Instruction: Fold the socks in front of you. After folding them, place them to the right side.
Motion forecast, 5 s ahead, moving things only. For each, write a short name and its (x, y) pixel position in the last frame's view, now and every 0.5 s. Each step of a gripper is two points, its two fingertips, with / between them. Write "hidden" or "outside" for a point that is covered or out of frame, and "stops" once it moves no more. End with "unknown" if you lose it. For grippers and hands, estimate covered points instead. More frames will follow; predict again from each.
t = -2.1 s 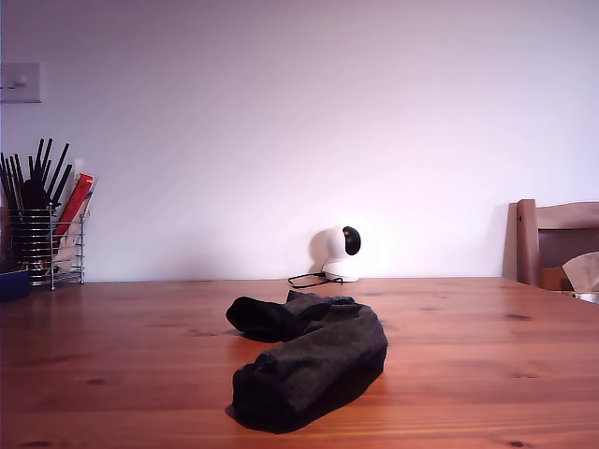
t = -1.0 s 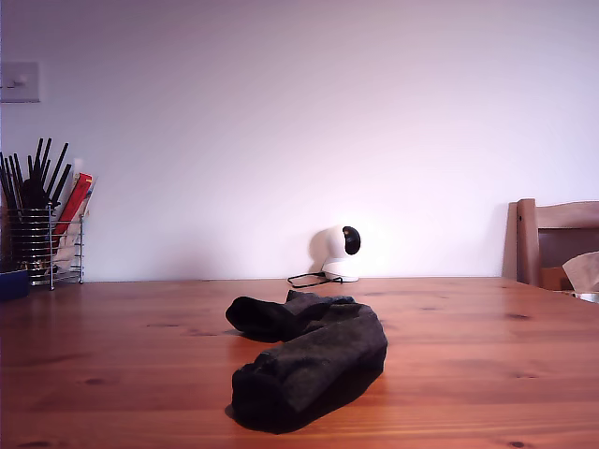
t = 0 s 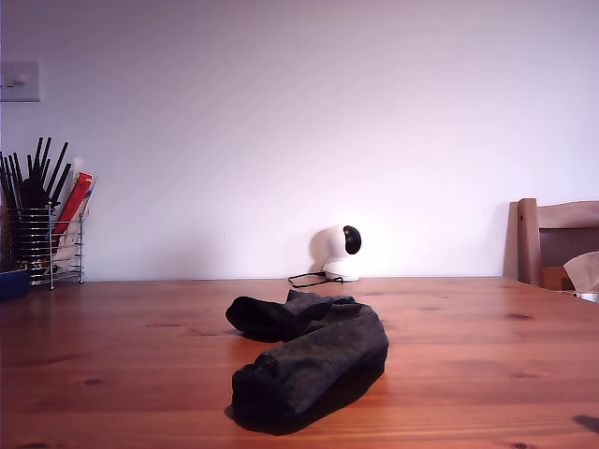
dark grey sock with black cuff: (288, 315) (288, 315) (288, 315) (288, 315) (288, 315) (288, 315) (290, 315) (295, 313) (297, 306) (292, 276) (310, 252)
robot's left gripper: outside (7, 167)/(7, 167) (128, 125)/(128, 124) (191, 187)/(191, 187) (206, 242)/(211, 241) (240, 273)/(245, 284) (247, 283)/(251, 300) (252, 308)/(255, 327) (270, 302)/(270, 303) (269, 250)/(270, 250) (295, 164)/(296, 164)
robot's right gripper: outside (510, 119)/(511, 120) (422, 141)/(423, 142) (396, 124)/(396, 124) (385, 186)/(386, 187) (383, 208)/(384, 208) (381, 206)/(381, 206) (378, 203)/(379, 204) (378, 205)/(379, 205) (379, 227)/(380, 227) (342, 252)/(350, 253)

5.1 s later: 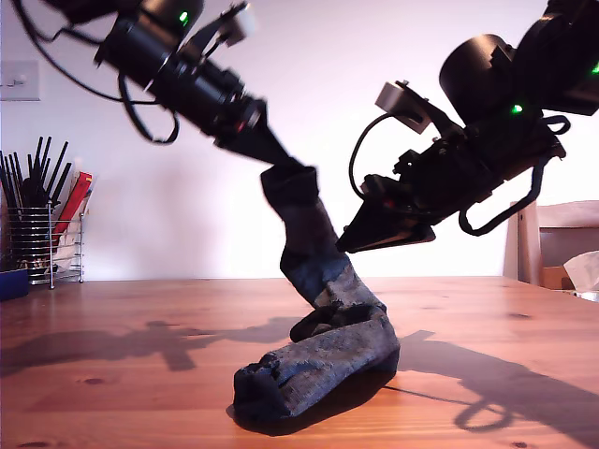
dark grey sock with black cuff: (315, 248) (299, 222) (282, 208) (264, 201) (246, 212) (229, 252) (228, 290) (230, 307) (232, 308) (232, 305) (233, 302)
dark grey sock with black cuff: (321, 359) (321, 359) (321, 359) (321, 359) (321, 359) (321, 359) (321, 359) (321, 360) (326, 364) (329, 367) (330, 367)
robot's left gripper: (299, 153)/(300, 153) (294, 112)/(294, 112) (246, 120)/(246, 120) (242, 124)/(243, 124) (238, 101)/(238, 102) (226, 157)/(226, 157) (224, 263)/(224, 263) (228, 252)/(228, 251) (242, 238)/(243, 237) (255, 246)/(255, 245) (251, 243)/(251, 243)
robot's right gripper: (343, 251)/(353, 251) (346, 259)/(357, 260) (336, 257)/(345, 258) (337, 260)/(338, 260) (337, 260)/(337, 260) (333, 256)/(334, 256) (325, 255)/(325, 255) (285, 316)/(286, 316) (247, 351)/(248, 351) (240, 371)/(241, 372) (242, 353)/(242, 354)

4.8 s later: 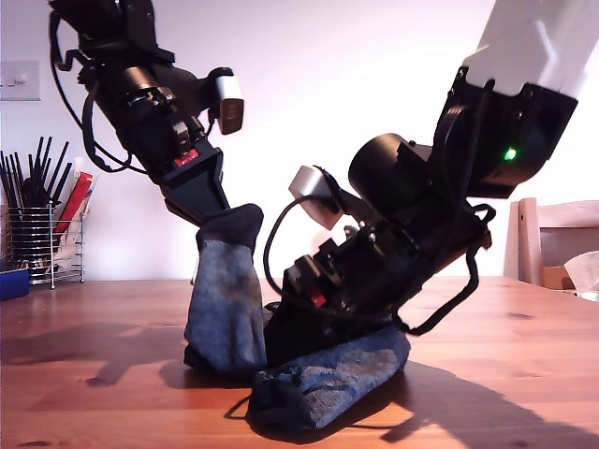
dark grey sock with black cuff: (229, 304) (242, 303) (258, 304) (270, 314) (281, 327) (277, 329) (272, 329) stops
robot's left gripper: (244, 246)/(244, 246) (263, 243)/(264, 243) (275, 263)/(275, 263) (291, 267)/(291, 267) (294, 321)/(294, 321) (293, 322)/(294, 322) (277, 261)/(280, 261) (265, 250)/(265, 250) (266, 287)/(266, 287) (263, 314)/(263, 313) (250, 324)/(250, 324)
robot's right gripper: (239, 375)/(240, 375) (259, 315)/(260, 315) (281, 312)/(285, 312) (298, 289)/(302, 290) (292, 280)/(296, 281) (278, 344)/(278, 344) (264, 357)/(264, 357) (254, 330)/(254, 330) (241, 288)/(242, 288) (254, 294)/(254, 294) (265, 272)/(265, 272)

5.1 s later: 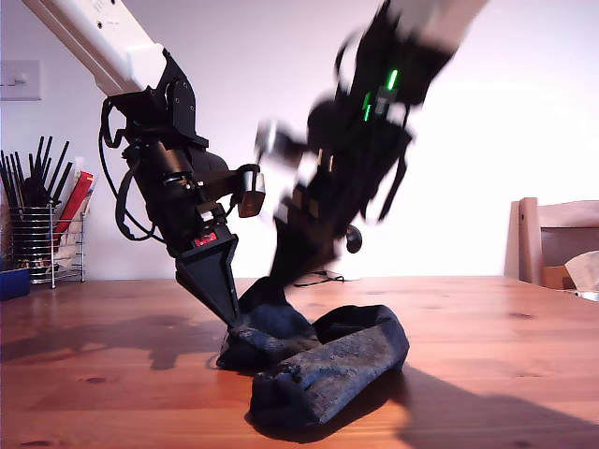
dark grey sock with black cuff: (268, 329) (265, 330) (286, 319) (343, 309) (407, 308) (449, 312) (456, 318) (459, 318) (456, 317) stops
dark grey sock with black cuff: (331, 364) (331, 364) (334, 364) (340, 365) (339, 365) (334, 366) (322, 369) (314, 371) (314, 370) (313, 370) (309, 373)
robot's left gripper: (241, 330)/(241, 330) (224, 333)/(224, 333) (221, 312)/(221, 312) (226, 312)/(226, 312) (228, 312)/(228, 312) (238, 311)/(238, 310) (259, 297)/(259, 297) (271, 285)/(272, 285) (276, 280)/(276, 280) (282, 279)/(282, 279) (283, 279)/(283, 279)
robot's right gripper: (263, 295)/(264, 295) (259, 341)/(260, 341) (285, 327)/(285, 327) (344, 314)/(345, 314) (427, 316)/(427, 316) (454, 325)/(455, 325) (464, 333)/(465, 333) (492, 341)/(492, 341) (457, 279)/(458, 279) (435, 287)/(436, 286) (432, 338)/(433, 338)

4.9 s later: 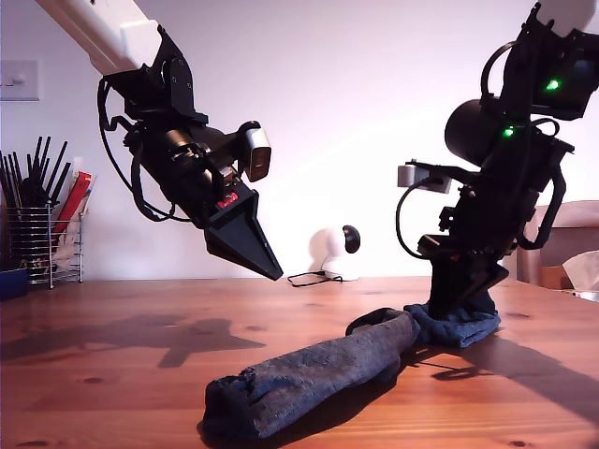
dark grey sock with black cuff: (456, 319) (467, 332) (513, 356) (555, 367) (556, 365) (557, 362) (548, 361) (526, 357) (504, 350) stops
dark grey sock with black cuff: (313, 370) (298, 379) (290, 387) (295, 391) (295, 391) (295, 391) (288, 392) (270, 391) (257, 380) (274, 360) (285, 347)
robot's left gripper: (283, 279)/(283, 279) (283, 279)/(283, 279) (282, 280)/(282, 279) (282, 280)/(282, 279) (282, 279)/(282, 279) (281, 280)/(281, 280) (279, 281)/(279, 280) (277, 279)/(277, 279) (279, 269)/(279, 268) (301, 279)/(302, 279) (285, 339)/(285, 338)
robot's right gripper: (433, 324)/(434, 324) (446, 351)/(447, 351) (504, 380)/(504, 380) (551, 390)/(551, 390) (489, 324)/(501, 330) (453, 337)/(477, 349) (456, 360)/(481, 374) (414, 377)/(416, 378) (375, 304)/(376, 305) (370, 321)/(371, 321) (384, 306)/(386, 306)

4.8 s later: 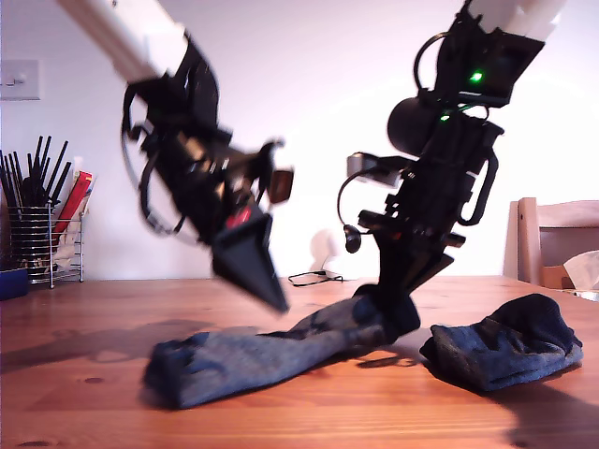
dark grey sock with black cuff: (284, 349) (287, 344) (291, 336) (297, 321) (297, 319) (287, 315) (285, 314) (284, 312) (290, 297) (314, 294) (329, 298)
robot's left gripper: (295, 305)/(295, 305) (298, 339)/(298, 339) (300, 351)/(300, 351) (320, 343)/(321, 343) (320, 337)/(320, 337) (261, 278)/(261, 278) (216, 334)/(217, 334) (234, 338)/(234, 338) (257, 355)/(257, 355) (294, 348)/(294, 348) (333, 350)/(333, 350)
robot's right gripper: (383, 316)/(384, 316) (384, 308)/(386, 308) (371, 282)/(373, 283) (318, 261)/(320, 261) (314, 253)/(315, 253) (311, 249)/(313, 249) (310, 248)/(311, 248) (311, 248)/(312, 249) (317, 223)/(319, 223) (322, 225)/(323, 226) (333, 227)/(334, 227)

